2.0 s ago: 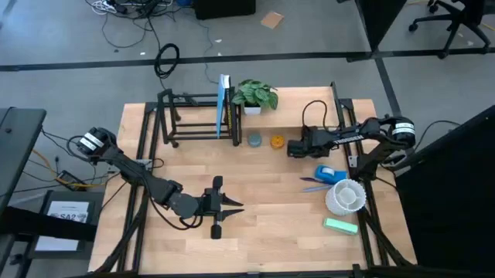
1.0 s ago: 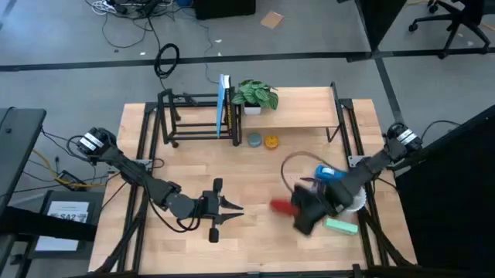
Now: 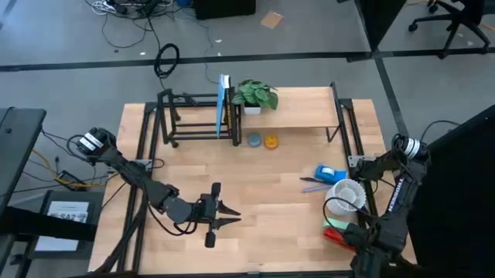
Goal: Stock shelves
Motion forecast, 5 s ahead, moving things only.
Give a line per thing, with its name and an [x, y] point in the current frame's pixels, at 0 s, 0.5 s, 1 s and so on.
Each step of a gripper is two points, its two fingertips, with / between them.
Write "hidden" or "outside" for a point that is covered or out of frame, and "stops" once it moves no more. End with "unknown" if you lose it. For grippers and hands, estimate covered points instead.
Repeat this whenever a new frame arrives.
red stapler: [344, 241] [345, 243] [344, 246] [337, 251] [329, 257] [318, 255] [295, 227] [295, 226] [290, 232] [278, 231] [265, 224]
left gripper: [241, 215]/[241, 219] [240, 217]/[240, 222] [239, 219]/[239, 224] [239, 217]/[239, 222] [240, 215]/[240, 220] [240, 214]/[240, 219] [240, 215]/[240, 219] [243, 217]/[243, 222] [242, 220]/[242, 224] [242, 220]/[243, 228] [244, 218]/[246, 230]
right gripper: [345, 247]/[350, 238] [345, 249]/[350, 239] [343, 250]/[349, 241] [338, 256]/[339, 246] [332, 261]/[330, 251] [320, 261]/[319, 252] [295, 242]/[304, 240] [302, 247]/[308, 242] [293, 249]/[301, 242] [285, 245]/[292, 238] [275, 235]/[281, 228]

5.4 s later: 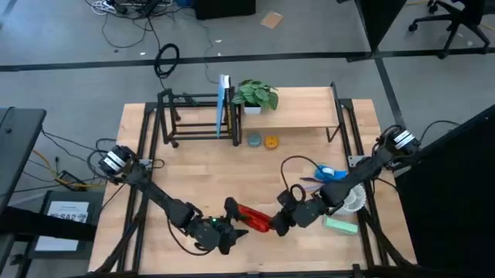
red stapler: [254, 218] [251, 218] [249, 219] [255, 227] [296, 232] [324, 243] [326, 236] [323, 249] stops
left gripper: [245, 216]/[248, 232] [242, 213]/[242, 227] [239, 210]/[236, 222] [248, 219]/[244, 229] [287, 224]/[284, 233] [315, 236]/[312, 246] [315, 224]/[312, 238] [309, 236]/[305, 248] [308, 244]/[305, 256] stops
right gripper: [268, 228]/[271, 219] [266, 228]/[270, 219] [265, 229]/[268, 219] [269, 220]/[272, 210] [301, 196]/[299, 184] [308, 187]/[307, 174] [308, 191]/[307, 178] [309, 203]/[308, 189] [308, 215]/[306, 201] [308, 221]/[306, 207] [310, 244]/[307, 230]

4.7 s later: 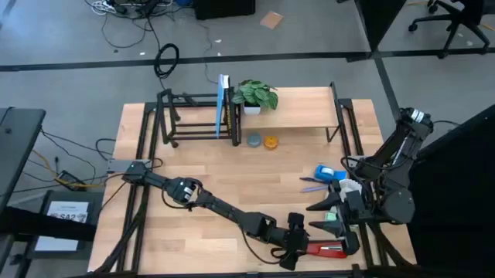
red stapler: [323, 249] [323, 250] [323, 250] [323, 250] [322, 250] [322, 251] [324, 247] [326, 241] [328, 236] [326, 238] [326, 239]
white ribbed cup: [345, 197] [345, 197] [345, 197] [345, 197] [345, 197] [345, 197] [345, 197] [345, 197] [344, 194] [339, 193] [337, 190]
left gripper: [311, 243]/[309, 254] [311, 246]/[309, 256] [311, 246]/[308, 256] [310, 246]/[308, 256] [310, 246]/[308, 256] [308, 244]/[306, 258] [305, 247]/[301, 262] [301, 250]/[296, 267] [301, 252]/[296, 268] stops
right gripper: [308, 224]/[306, 209] [311, 258]/[308, 243] [320, 258]/[319, 242] [329, 258]/[331, 241] [323, 257]/[326, 242] [321, 257]/[324, 245] [325, 254]/[330, 244] [330, 250]/[336, 242] [331, 243]/[335, 234] stops

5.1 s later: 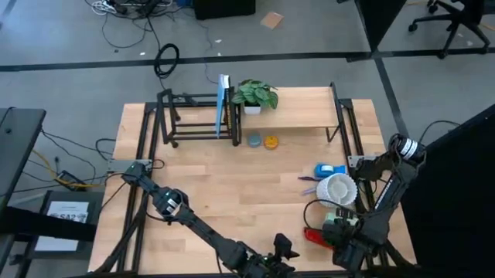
red stapler: [326, 239] [326, 243] [327, 247] [318, 259] [313, 264] [311, 266] [313, 261] [319, 247] [323, 236] [322, 238] [320, 240]
left gripper: [299, 255]/[295, 269] [297, 256]/[292, 269] [295, 256]/[289, 269] [299, 259]/[294, 273] [300, 259]/[295, 274] [299, 258]/[294, 274] [301, 253]/[297, 267] [307, 241]/[305, 253] [312, 232]/[312, 242] [311, 236]/[312, 245] [307, 238]/[308, 247]
right gripper: [329, 246]/[333, 237] [327, 249]/[330, 239] [324, 252]/[327, 242] [320, 263]/[321, 253] [318, 268]/[318, 258] [318, 269]/[318, 258] [316, 261]/[317, 250] [315, 239]/[313, 229] [313, 222]/[311, 212] [313, 225]/[310, 216] [312, 228]/[310, 218]

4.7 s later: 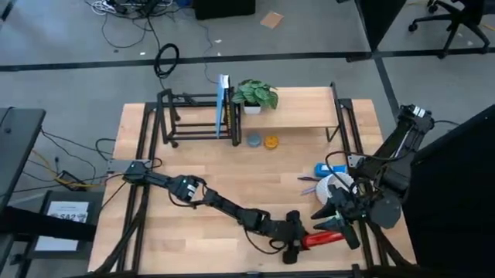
red stapler: [322, 239] [319, 240] [321, 239] [335, 233] stops
left gripper: [310, 237]/[312, 246] [306, 238]/[307, 247] [308, 237]/[309, 246] [317, 230]/[317, 238] [277, 244]/[276, 254] [253, 230]/[254, 239] [247, 222]/[248, 228] [245, 216]/[245, 220] [241, 215]/[241, 217] [224, 215]/[224, 218] [226, 215]/[226, 217]
right gripper: [312, 227]/[310, 218] [312, 228]/[310, 218] [311, 227]/[308, 217] [310, 228]/[307, 218] [302, 225]/[300, 216] [275, 200]/[278, 189] [268, 183]/[272, 173] [267, 170]/[272, 161] [266, 158]/[272, 151] [270, 155]/[277, 148] [266, 148]/[275, 140]

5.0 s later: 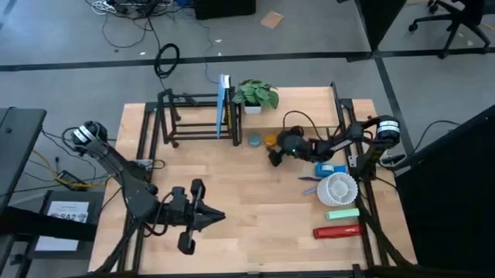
right gripper: [266, 148]/[275, 140] [264, 146]/[275, 137] [265, 146]/[274, 138] [267, 148]/[274, 141] [272, 150]/[279, 143] [269, 145]/[277, 138] [266, 145]/[273, 138] [261, 162]/[265, 154] [259, 155]/[266, 149] [255, 154]/[268, 145] [258, 144]/[272, 136]

